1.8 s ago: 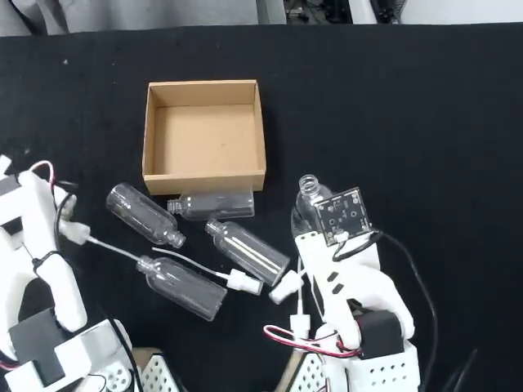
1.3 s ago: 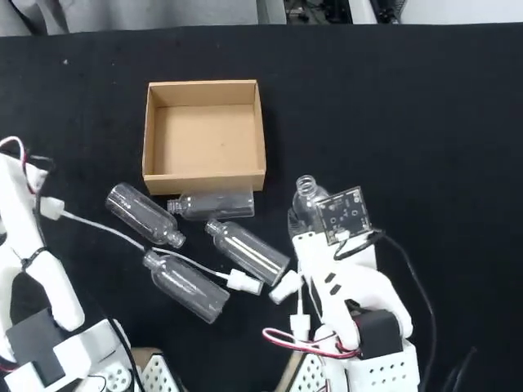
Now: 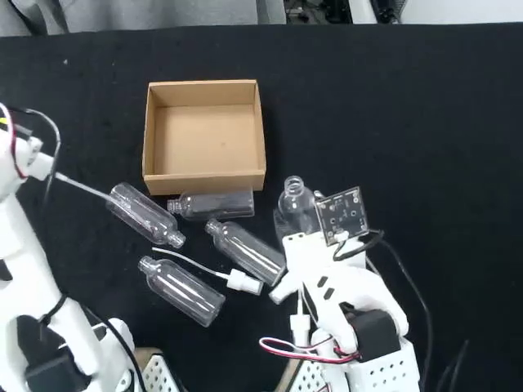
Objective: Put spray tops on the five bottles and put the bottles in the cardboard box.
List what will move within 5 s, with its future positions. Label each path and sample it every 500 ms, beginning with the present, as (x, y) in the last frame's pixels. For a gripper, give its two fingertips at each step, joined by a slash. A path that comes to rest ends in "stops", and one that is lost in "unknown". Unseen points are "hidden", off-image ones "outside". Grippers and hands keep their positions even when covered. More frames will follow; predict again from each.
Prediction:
clear plastic bottle: (300, 212) (286, 209) (275, 207) (269, 212) (264, 216) stops
white spray top with tube: (77, 184) (115, 163) (124, 146) (145, 147) (164, 149) (178, 155) (169, 150) (190, 166) (211, 182) (225, 193) (240, 203)
left gripper: (33, 155)/(29, 167) (74, 129)/(69, 140) (65, 102)/(67, 119) (85, 103)/(87, 121) (105, 104)/(107, 124) (124, 109)/(126, 130) (115, 106)/(118, 126) (143, 118)/(144, 137) (171, 129)/(170, 148) (197, 140)/(192, 159) (223, 151)/(215, 170)
right gripper: (276, 210)/(318, 193) (261, 207)/(304, 189) (248, 203)/(288, 183) (243, 213)/(279, 187) (238, 220)/(271, 190) stops

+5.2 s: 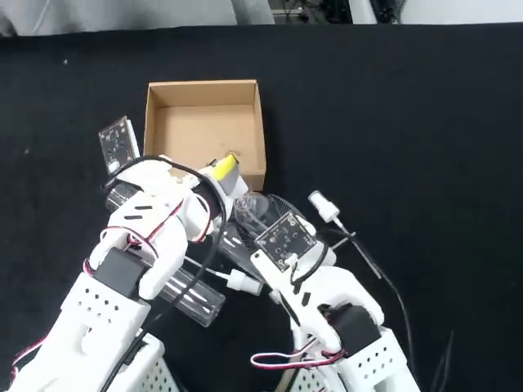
clear plastic bottle: (262, 219) (262, 219) (262, 219) (262, 217) (264, 212) (267, 204) (267, 204) (269, 203) (269, 203) (269, 198) (271, 197)
white spray top with tube: (246, 207) (247, 208) (246, 209) (247, 209) (250, 200) (254, 187) (254, 189) (257, 184) (257, 184) (260, 180) (268, 183)
left gripper: (234, 155)/(224, 174) (235, 155)/(225, 175) (269, 167)/(222, 173) (258, 156)/(209, 165) (245, 145)/(196, 157) (235, 138)/(189, 152) (235, 142)/(190, 155) (225, 134)/(181, 151) (204, 125)/(163, 146) (230, 140)/(186, 155) (253, 156)/(206, 162)
right gripper: (236, 224)/(270, 194) (236, 224)/(270, 194) (236, 224)/(268, 194) (235, 222)/(267, 192) (237, 215)/(271, 186) (241, 207)/(278, 179) (241, 207)/(278, 179) (244, 204)/(281, 177) (244, 204)/(281, 177) (245, 201)/(284, 175) (247, 199)/(287, 173)

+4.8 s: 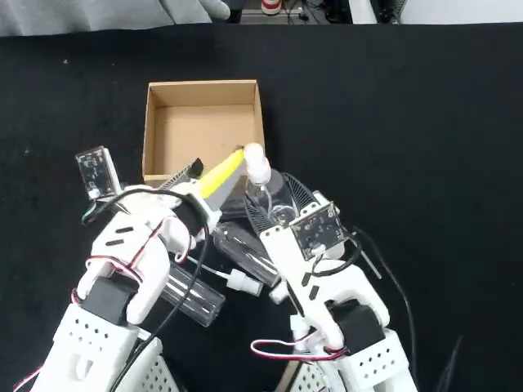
clear plastic bottle: (270, 196) (273, 198) (275, 195) (278, 191) (280, 192) (282, 193) (284, 194) (284, 192) (296, 166) (279, 141) (255, 113)
white spray top with tube: (262, 178) (275, 189) (278, 189) (280, 189) (283, 189) (286, 189) (289, 189) (290, 187) (309, 170) (290, 139) (261, 104)
left gripper: (245, 149)/(199, 160) (266, 167)/(217, 165) (228, 151)/(181, 160) (191, 136)/(146, 155) (161, 156)/(125, 170) (131, 175)/(104, 185) (105, 192)/(86, 198) (101, 198)/(84, 202) (106, 203)/(90, 203) stops
right gripper: (246, 198)/(285, 173) (248, 201)/(288, 174) (252, 198)/(291, 174) (255, 194)/(294, 173) (258, 195)/(297, 175) (260, 195)/(301, 177) (262, 195)/(303, 177) (263, 193)/(305, 175) (272, 167)/(320, 148) (252, 142)/(301, 122) (229, 116)/(277, 98)

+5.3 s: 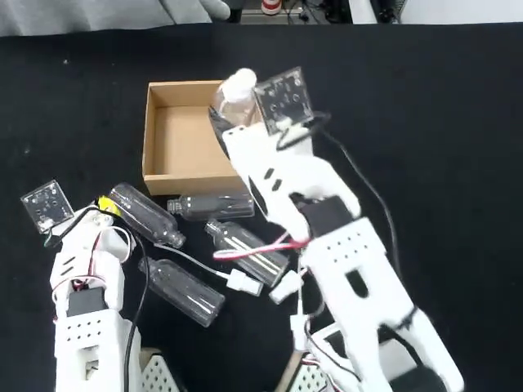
clear plastic bottle: (235, 104) (217, 89) (189, 87) (174, 87) (167, 94) (164, 97) (169, 97) (177, 96) stops
white spray top with tube: (238, 91) (218, 73) (188, 72) (172, 72) (164, 79) (161, 83) (166, 81) (175, 76) (174, 77) stops
right gripper: (210, 108)/(255, 91) (197, 91)/(238, 77) (172, 95)/(210, 78) (159, 95)/(195, 79) (153, 102)/(187, 86) (149, 105)/(184, 89) (150, 107)/(189, 89) (152, 110)/(196, 90) (153, 112)/(200, 91) (155, 114)/(202, 93) (160, 121)/(207, 99)

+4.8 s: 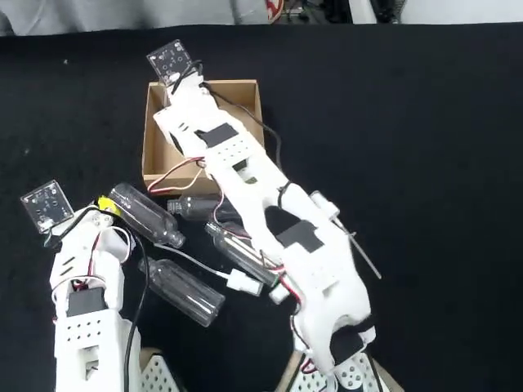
right gripper: (157, 117)/(204, 96) (166, 128)/(210, 103) (175, 143)/(218, 114) (195, 170)/(234, 138) (210, 209)/(246, 176) (208, 250)/(241, 216) (212, 262)/(243, 228) (218, 261)/(248, 228) (221, 260)/(250, 227) stops

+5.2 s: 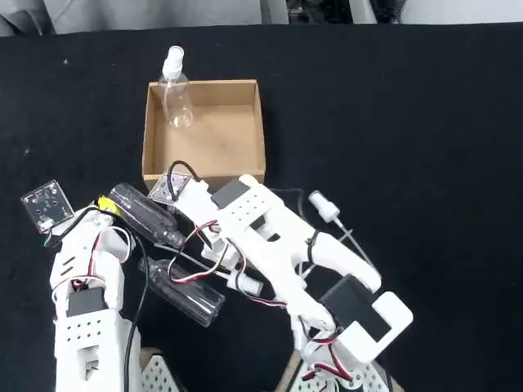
clear plastic bottle: (248, 252) (242, 252) (239, 250) (249, 233) (274, 215) (304, 202) (331, 191) (346, 187) (353, 189) (352, 189) (362, 188)
left gripper: (104, 198)/(91, 205) (104, 198)/(91, 205) (104, 198)/(91, 205) (104, 198)/(91, 205) (104, 198)/(91, 205) (104, 198)/(91, 205) (104, 198)/(91, 205) (101, 192)/(89, 198) (97, 182)/(87, 187) (103, 160)/(79, 172) (131, 164)/(100, 170)
right gripper: (224, 257)/(249, 229) (224, 257)/(244, 234) (220, 255)/(242, 229) (228, 238)/(256, 211) (250, 222)/(288, 194) (279, 203)/(323, 180) (306, 183)/(353, 169) (320, 175)/(370, 165) (326, 173)/(377, 167) (326, 173)/(377, 167) (336, 171)/(388, 166)

